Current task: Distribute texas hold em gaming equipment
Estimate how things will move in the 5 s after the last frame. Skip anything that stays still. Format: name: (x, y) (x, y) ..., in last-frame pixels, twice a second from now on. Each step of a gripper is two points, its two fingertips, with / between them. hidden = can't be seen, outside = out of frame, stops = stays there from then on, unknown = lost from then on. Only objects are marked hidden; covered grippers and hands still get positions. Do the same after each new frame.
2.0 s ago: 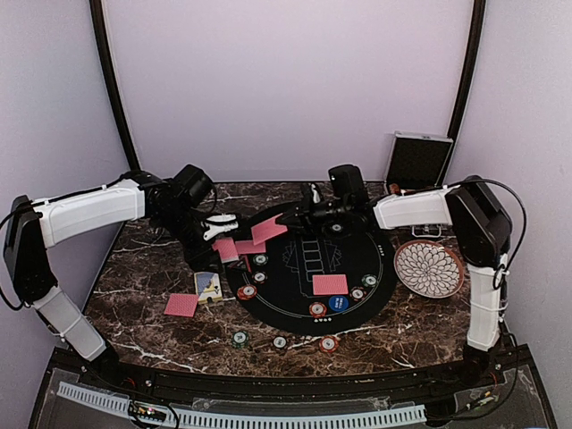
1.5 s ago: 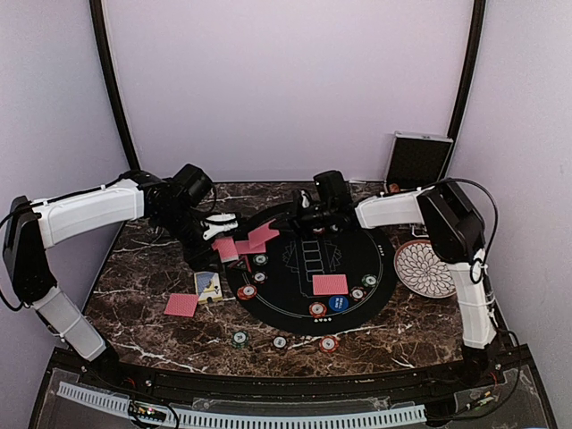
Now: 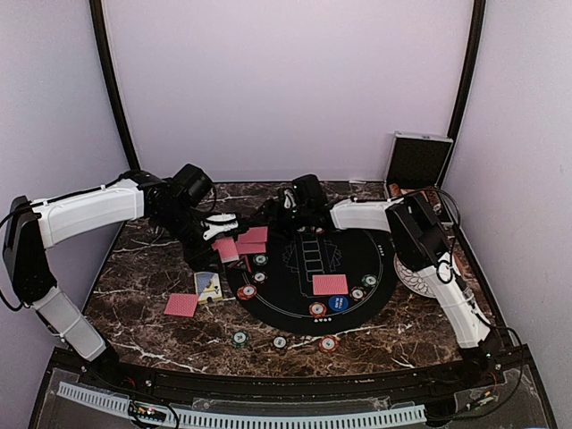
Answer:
red-backed card deck: (226, 249) (226, 249) (225, 248) (230, 237) stops
red-backed playing card: (225, 248) (225, 248) (224, 246) (229, 235) (229, 234) (230, 233) (231, 234) (237, 235) (246, 236) (256, 234) (291, 215)
robot's left gripper: (216, 249)/(221, 271) (216, 249)/(221, 271) (216, 248)/(221, 270) (220, 237)/(226, 259) stops
robot's right gripper: (252, 218)/(269, 231) (265, 213)/(285, 228) (262, 225)/(274, 243) (246, 239)/(256, 255) (236, 233)/(245, 248) (223, 235)/(233, 251) (218, 234)/(227, 249) (236, 231)/(242, 242) (245, 232)/(247, 235) (255, 231)/(255, 231) (285, 213)/(285, 214)

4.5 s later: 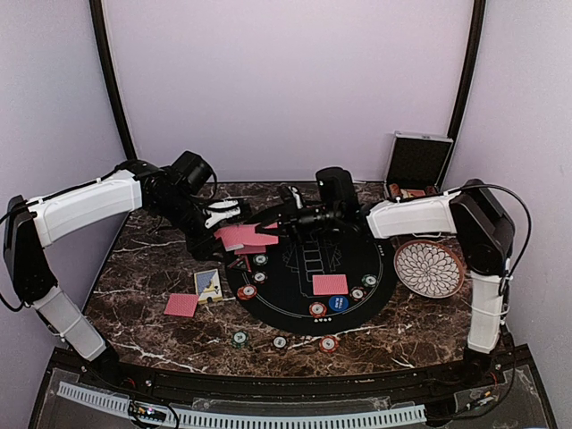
red-backed playing card: (256, 234) (291, 215) (318, 201) (320, 206) (316, 208) stops
robot's right gripper: (258, 230)/(258, 230) (291, 210)/(292, 210) (322, 197)/(322, 198) (320, 201)/(320, 201) (317, 200)/(321, 205) (317, 195)/(331, 209) (320, 186)/(341, 201) (289, 214)/(308, 227) (250, 232)/(263, 245) (235, 233)/(245, 248) (223, 231)/(233, 246)

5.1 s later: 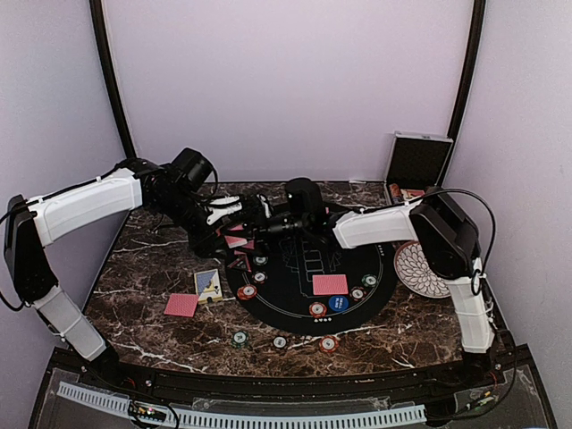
red-backed playing card: (231, 233) (233, 235) (237, 237) (237, 235) (237, 235) (237, 235) (236, 235) (236, 235) (237, 234) (251, 239) (287, 252)
robot's right gripper: (222, 233)/(231, 247) (226, 235)/(235, 248) (237, 235)/(244, 243) (246, 232)/(252, 239) (247, 235)/(250, 239) (252, 235)/(253, 236) (256, 226)/(260, 236) (248, 236)/(251, 243) (245, 237)/(246, 238) (262, 241)/(262, 241) (309, 256)/(309, 257)

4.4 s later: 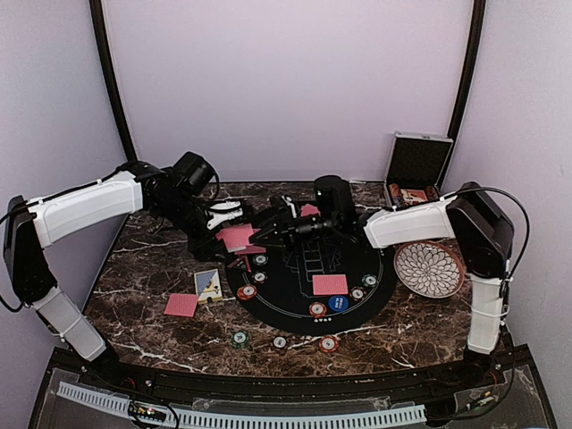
red-backed playing card: (241, 236) (278, 248) (308, 268) (330, 285) (331, 289) stops
robot's right gripper: (252, 240)/(252, 241) (294, 248)/(294, 248) (337, 281)/(338, 281) (343, 285)/(343, 285) (346, 285)/(356, 293) (328, 249)/(352, 265) (299, 228)/(316, 248) (280, 247)/(299, 271) (256, 224)/(273, 245) (246, 233)/(260, 252) (246, 233)/(259, 252)

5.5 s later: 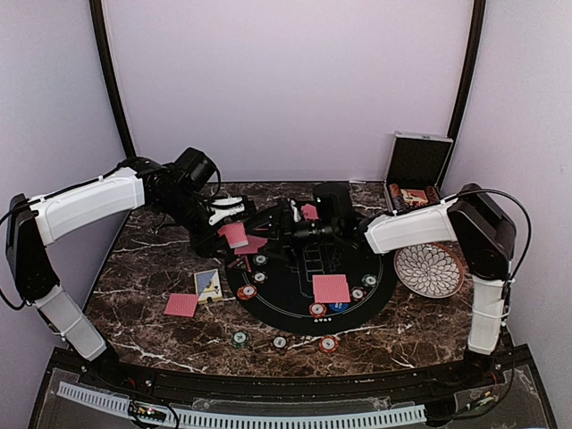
red-backed number card: (233, 233) (233, 233) (235, 234) (238, 236) (243, 235) (244, 235) (274, 222) (309, 207) (321, 213) (318, 244) (311, 247)
robot's left gripper: (226, 235)/(231, 257) (227, 235)/(231, 257) (227, 236)/(231, 258) (226, 238)/(230, 260) (226, 238)/(230, 260) (226, 238)/(230, 260) (221, 244)/(226, 266) stops
robot's right gripper: (247, 232)/(259, 252) (233, 230)/(243, 249) (225, 233)/(234, 251) (239, 233)/(247, 247) (248, 229)/(252, 236) (252, 232)/(253, 234) (278, 222)/(278, 223) (327, 198)/(327, 198) (329, 222)/(329, 222) (311, 241)/(312, 241) (291, 247)/(301, 244)

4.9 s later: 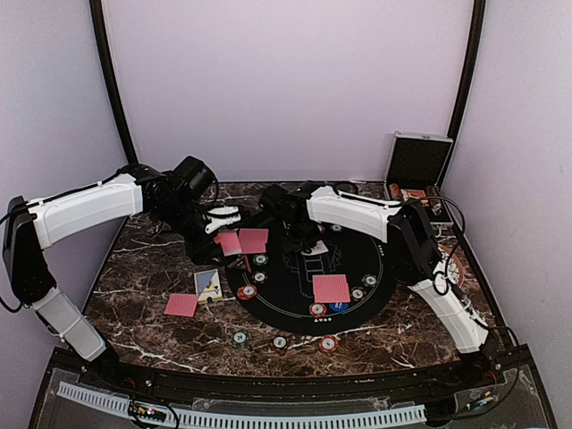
red-backed playing card: (330, 284) (330, 284) (330, 284) (330, 284) (330, 284) (330, 284) (330, 284) (330, 284) (330, 284) (330, 284) (333, 297)
robot's right gripper: (299, 249)/(306, 246) (280, 246)/(298, 242) (297, 229)/(315, 233) (313, 245)/(326, 250) (304, 245)/(314, 251) (294, 243)/(304, 249) (300, 251)/(311, 258) (294, 243)/(304, 249) (306, 254)/(316, 259) (308, 269)/(319, 272) (311, 283)/(322, 285)

